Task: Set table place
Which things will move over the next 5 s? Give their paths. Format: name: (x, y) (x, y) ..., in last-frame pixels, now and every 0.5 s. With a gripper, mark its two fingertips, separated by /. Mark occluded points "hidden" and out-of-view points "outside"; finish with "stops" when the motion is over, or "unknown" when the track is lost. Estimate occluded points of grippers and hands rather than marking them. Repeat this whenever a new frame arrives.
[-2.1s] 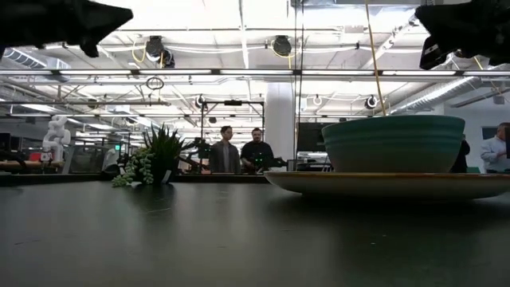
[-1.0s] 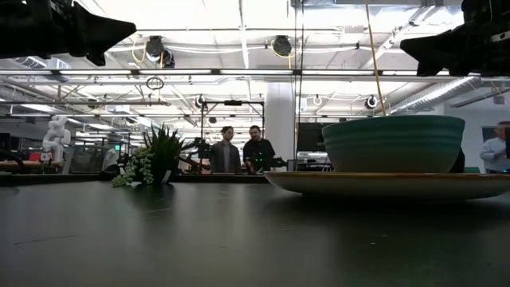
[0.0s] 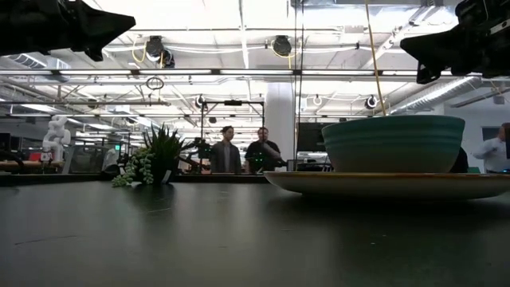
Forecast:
right gripper: (400, 45)/(402, 41) (398, 50)/(400, 46) (397, 48)/(399, 43) (397, 48)/(399, 43) (397, 45)/(399, 41) (397, 45)/(399, 40) (384, 63)/(386, 59) (370, 85)/(372, 81) (357, 110)/(361, 109) (351, 116)/(379, 122) (344, 126)/(374, 132)

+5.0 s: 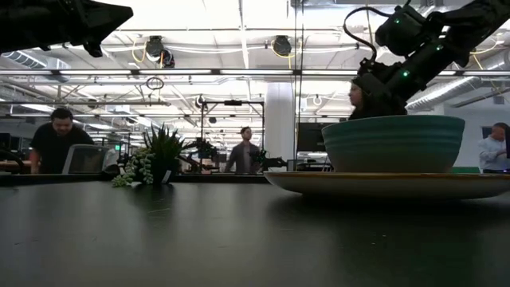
right gripper: (344, 126)/(375, 132) (347, 127)/(370, 132) (341, 120)/(357, 124) (334, 112)/(344, 116) (333, 112)/(341, 116) (335, 124)/(344, 128) (332, 138)/(344, 140) (333, 152)/(346, 154) (332, 155)/(344, 157) (328, 167)/(340, 168) (326, 168)/(338, 170)

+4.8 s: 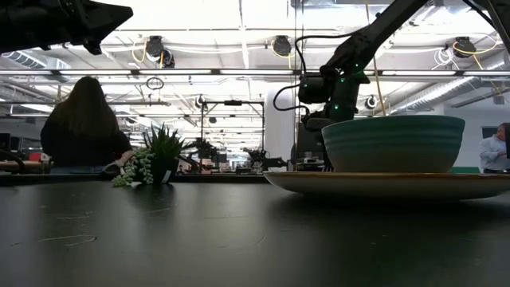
knife with teal handle: hidden hidden hidden hidden hidden hidden hidden (326, 167) (323, 166) (333, 151) (334, 141)
right gripper: (326, 168)/(338, 170) (326, 168)/(338, 170) (324, 168)/(336, 170) (324, 169)/(335, 171) (326, 171)/(336, 172) (328, 171)/(335, 172) (329, 171)/(333, 171) (325, 167)/(328, 168) (324, 168)/(328, 169) (333, 154)/(336, 155) (332, 145)/(336, 146)

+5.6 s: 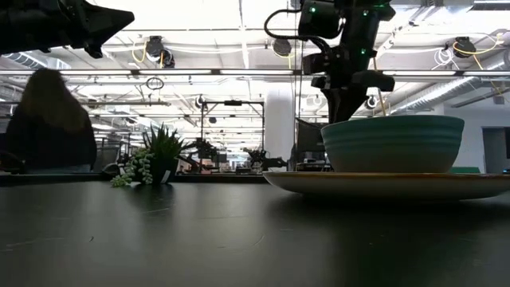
knife with teal handle: (335, 130) (347, 131) (359, 125) (371, 108) (385, 95) (386, 85) (386, 106) (379, 111) (371, 107) (365, 102) (360, 99)
right gripper: (331, 134)/(335, 135) (345, 135)/(349, 135) (355, 129)/(360, 129) (359, 112)/(366, 112) (377, 99)/(384, 100) (379, 88)/(386, 91) (382, 106)/(389, 108) (373, 106)/(379, 109) (364, 105)/(370, 108) (360, 108)/(367, 112) (356, 110)/(364, 114)

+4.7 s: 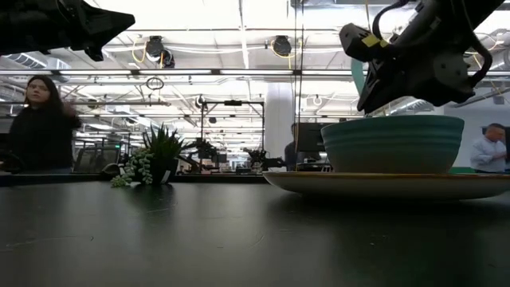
knife with teal handle: (363, 100) (358, 98) (360, 101) (367, 104) (384, 102) (390, 100) (390, 102) (390, 108) (400, 111) (410, 112) (411, 112)
right gripper: (359, 109)/(366, 113) (354, 111)/(362, 115) (356, 115)/(364, 119) (361, 115)/(369, 119) (376, 98)/(382, 102) (385, 99)/(393, 100) (386, 107)/(395, 107) (385, 112)/(394, 112) (390, 121)/(398, 121) (395, 128)/(403, 128) (397, 136)/(405, 136)

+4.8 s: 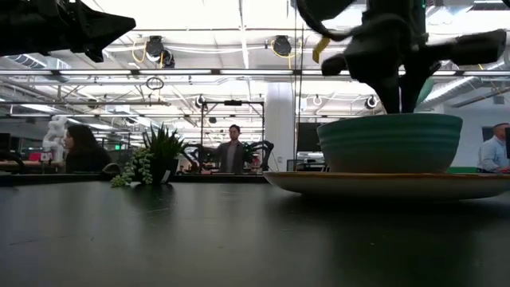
teal ribbed bowl: (390, 143) (403, 138) (403, 140) stops
knife with teal handle: (411, 112) hidden hidden (394, 123) (393, 132) (398, 132) (402, 132) (401, 132) stops
right gripper: (396, 129)/(404, 129) (398, 147)/(406, 147) (395, 143)/(404, 143) (388, 130)/(396, 130) (387, 140)/(396, 140) (392, 141)/(402, 141) stops

